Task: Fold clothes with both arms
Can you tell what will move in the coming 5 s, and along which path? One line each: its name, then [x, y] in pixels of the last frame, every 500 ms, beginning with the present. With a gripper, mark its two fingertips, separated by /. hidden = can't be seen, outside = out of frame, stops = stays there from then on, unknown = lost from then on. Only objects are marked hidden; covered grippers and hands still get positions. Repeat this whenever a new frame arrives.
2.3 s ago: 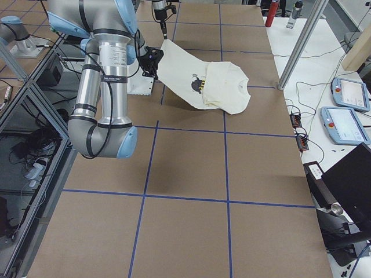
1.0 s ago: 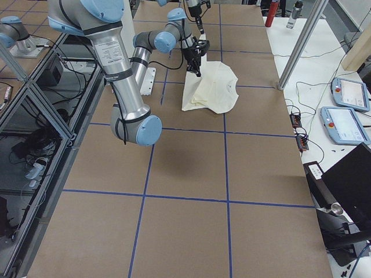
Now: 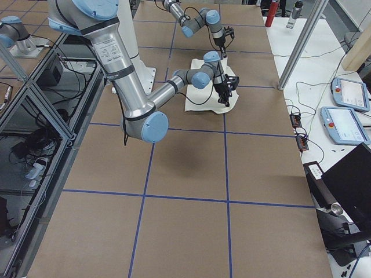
cream T-shirt: [211, 86] [211, 86] [211, 86] [211, 86] [211, 86] [211, 86] [213, 84] [219, 75] [225, 66] [228, 66] [230, 66]
robot's left gripper: [225, 57]/[225, 57] [226, 60]/[226, 60] [222, 54]/[222, 59] [204, 55]/[203, 60] [196, 61]/[196, 64] [194, 62]/[194, 64] [195, 60]/[195, 60] [215, 48]/[215, 48] [245, 48]/[245, 48] [252, 46]/[252, 48] [247, 38]/[246, 45]
robot's right gripper: [228, 105]/[228, 106] [229, 108]/[229, 108] [230, 97]/[228, 105] [230, 94]/[228, 105] [231, 94]/[228, 105] [231, 94]/[229, 105] [231, 94]/[229, 105] [231, 94]/[229, 105] [231, 91]/[229, 102] [229, 88]/[227, 98] [228, 79]/[224, 88]

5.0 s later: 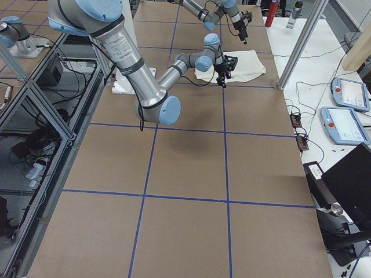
cream T-shirt: [230, 66] [230, 66] [230, 66] [230, 66] [230, 66] [230, 66] [230, 66] [226, 71] [217, 82] [214, 86] [214, 86]
robot's right gripper: [228, 79]/[224, 88] [228, 74]/[225, 79] [226, 77]/[224, 82] [224, 79]/[222, 83] [224, 79]/[221, 84] [222, 80]/[220, 84] [221, 81]/[221, 82] [218, 82]/[218, 82] [204, 94]/[204, 94] [196, 95]/[195, 98] [187, 85]/[186, 95]

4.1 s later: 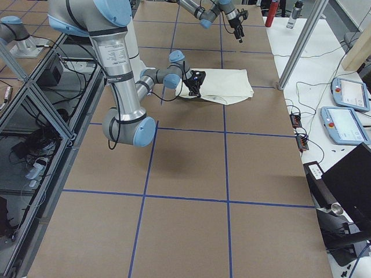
robot's right gripper: [200, 96]/[200, 97] [194, 92]/[193, 97] [183, 85]/[184, 95] [175, 90]/[178, 97] [174, 92]/[176, 96] [174, 93]/[176, 96] [175, 93]/[175, 93] [177, 93]/[177, 93] [176, 100]/[176, 100] [175, 91]/[174, 98] [187, 82]/[188, 92]

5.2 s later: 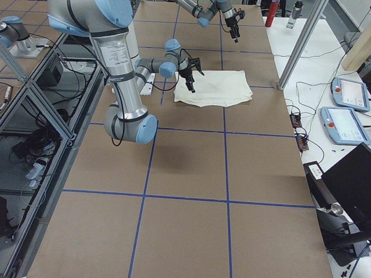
robot's left gripper: [239, 38]/[236, 43] [238, 38]/[236, 43] [238, 39]/[236, 44] [237, 39]/[235, 45] [237, 40]/[235, 45] [225, 45]/[224, 48] [201, 48]/[202, 48] [187, 59]/[190, 59] [183, 67]/[186, 67] [179, 71]/[182, 72] [176, 73]/[179, 74]
robot's right gripper: [193, 83]/[194, 92] [198, 91]/[199, 100] [198, 94]/[198, 103] [198, 99]/[200, 107] [201, 106]/[204, 114] [201, 88]/[202, 98] [200, 81]/[198, 95] stops

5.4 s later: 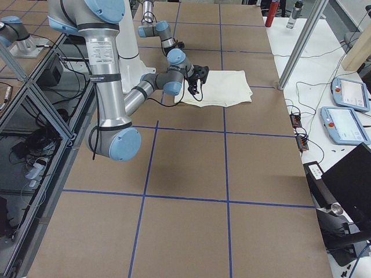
robot's right gripper: [202, 79]/[198, 93] [202, 79]/[198, 93] [202, 78]/[198, 92] [202, 78]/[198, 92] [201, 78]/[196, 91] [194, 78]/[187, 87] [185, 85]/[177, 93] [183, 91]/[175, 99] stops

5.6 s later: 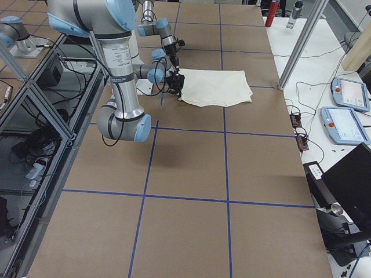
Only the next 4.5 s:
cream T-shirt: [213, 87] [209, 84] [204, 83] [199, 83] [193, 83] [195, 83] [197, 83] [198, 84] stops
robot's left gripper: [178, 72]/[178, 72] [177, 67]/[177, 67] [171, 46]/[171, 46] [170, 43]/[170, 43] [184, 47]/[184, 47] [195, 52]/[195, 52] [204, 55]/[204, 55] [209, 59]/[209, 60] [211, 64]/[211, 64] [210, 64]/[210, 65]
robot's right gripper: [182, 96]/[181, 96] [182, 86]/[181, 87] [170, 71]/[169, 71] [169, 70]/[169, 71] [185, 74]/[184, 75] [197, 77]/[197, 78] [203, 80]/[203, 81] [209, 85]/[209, 85] [212, 88]/[211, 89] [213, 91]/[212, 93]

